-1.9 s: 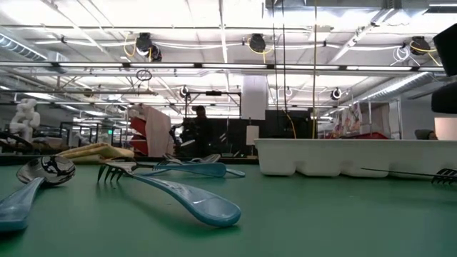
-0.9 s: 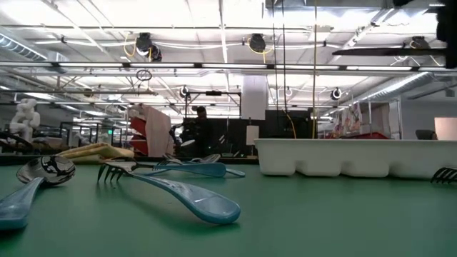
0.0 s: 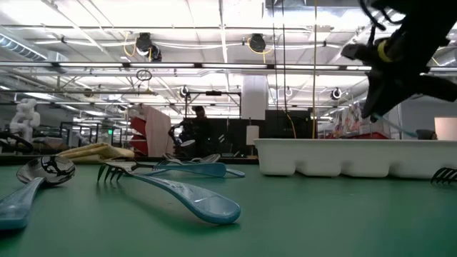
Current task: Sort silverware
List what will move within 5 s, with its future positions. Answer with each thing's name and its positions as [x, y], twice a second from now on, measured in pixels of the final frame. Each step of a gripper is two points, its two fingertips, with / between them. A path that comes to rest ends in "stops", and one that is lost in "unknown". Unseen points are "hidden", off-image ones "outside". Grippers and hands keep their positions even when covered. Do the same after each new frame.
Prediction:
blue-handled utensil: [176, 161] [176, 161] [176, 161] [176, 161] [176, 161] [176, 161] [176, 161] [176, 161] [177, 161] [181, 161] [186, 160]
robot's left gripper: outside outside outside outside [186, 58]/[189, 57] [165, 111]/[173, 109] [158, 138]/[166, 135] [167, 158]/[175, 154] [179, 167]/[184, 164] [175, 162]/[182, 157] [185, 156]/[193, 150]
robot's right gripper: [364, 119]/[364, 119] [364, 146]/[364, 146] [361, 143]/[377, 150] [332, 57]/[339, 64] [353, 5]/[355, 13] outside/[362, 8] stops

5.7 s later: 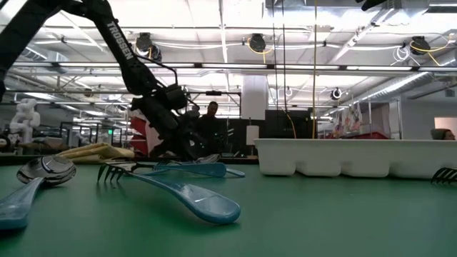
blue-handled utensil: [193, 160] [199, 144] [225, 96] [258, 91] hidden hidden hidden hidden hidden hidden hidden
robot's left gripper: [193, 160]/[193, 159] [196, 144]/[196, 144] [227, 90]/[227, 90] [270, 90]/[271, 90] [294, 120]/[294, 120] [304, 136]/[305, 136] [302, 141]/[306, 136] [291, 139]/[296, 134] [244, 124]/[248, 119] [208, 143]/[210, 137] [209, 139]/[209, 132]
robot's right gripper: [356, 2]/[361, 8] [356, 2]/[361, 8] [357, 2]/[361, 8] [357, 2]/[361, 8] [357, 2]/[361, 8] [357, 2]/[361, 8] [357, 2]/[361, 8] [357, 3]/[362, 8] [362, 7]/[365, 12] [366, 11]/[370, 15] [362, 7]/[366, 13]

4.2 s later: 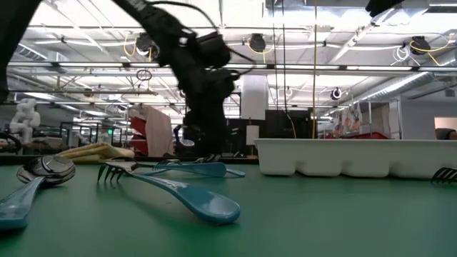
blue-handled spoon: [202, 161] [202, 161] [202, 161] [202, 161] [202, 161] [202, 160] [220, 139] [269, 91] hidden hidden hidden
robot's left gripper: [222, 138]/[226, 134] [207, 144]/[209, 138] [209, 138]/[208, 131] [209, 157]/[208, 150] [208, 170]/[207, 162] [213, 162]/[213, 161] [235, 132]/[235, 132] [274, 100]/[274, 100] [295, 136]/[295, 136] [297, 141]/[301, 137] [295, 85]/[298, 77]

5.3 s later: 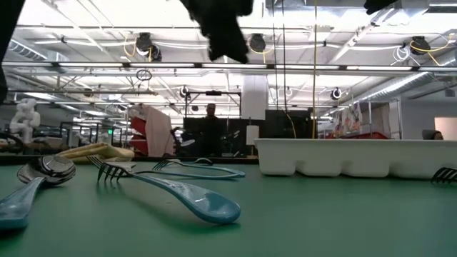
blue-handled spoon: [31, 191] [31, 191] [31, 191] [31, 191] [34, 195] [40, 155] [184, 71] [271, 85] hidden hidden hidden
robot's left gripper: [245, 62]/[246, 54] [171, 81]/[181, 73] [30, 106]/[49, 93] [33, 142]/[49, 129] [44, 193]/[62, 177] [64, 173]/[65, 172] [187, 63]/[187, 63] [260, 80]/[260, 80] [295, 121]/[295, 121] [295, 137]/[299, 133] [300, 117]/[306, 107]

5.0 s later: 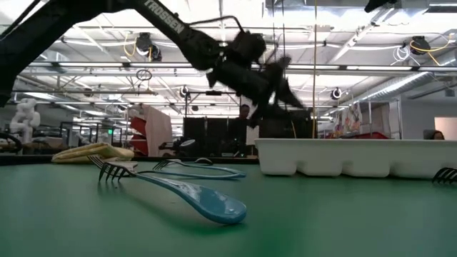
blue-handled fork: [448, 176] [448, 176] [448, 176] [362, 176] [293, 175] [293, 175] [293, 175] [292, 175] [288, 174] stops
robot's left gripper: [300, 117]/[306, 107] outside outside outside outside outside outside outside outside outside outside
robot's right gripper: [371, 2]/[365, 11] [403, 91]/[381, 90] [442, 138]/[405, 133] outside/[422, 177] [443, 160]/[404, 153] [381, 172]/[353, 156] [447, 168]/[447, 178] [345, 120]/[368, 145] [310, 139]/[333, 165] [321, 118]/[352, 140] [320, 143]/[350, 161]

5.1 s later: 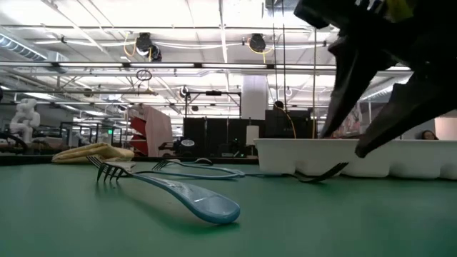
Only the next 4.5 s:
blue-handled fork: [287, 174] [287, 174] [287, 174] [287, 174] [285, 172] [279, 155] [265, 91] [261, 63] [271, 89] [281, 122]
robot's right gripper: [325, 140]/[352, 157] [335, 152]/[357, 162] [325, 156]/[346, 165] [319, 179]/[341, 188] [324, 187]/[333, 190] [335, 167]/[335, 167] [350, 43]/[350, 43] [294, 56]/[294, 56] [291, 80]/[291, 80] [290, 110]/[290, 110]

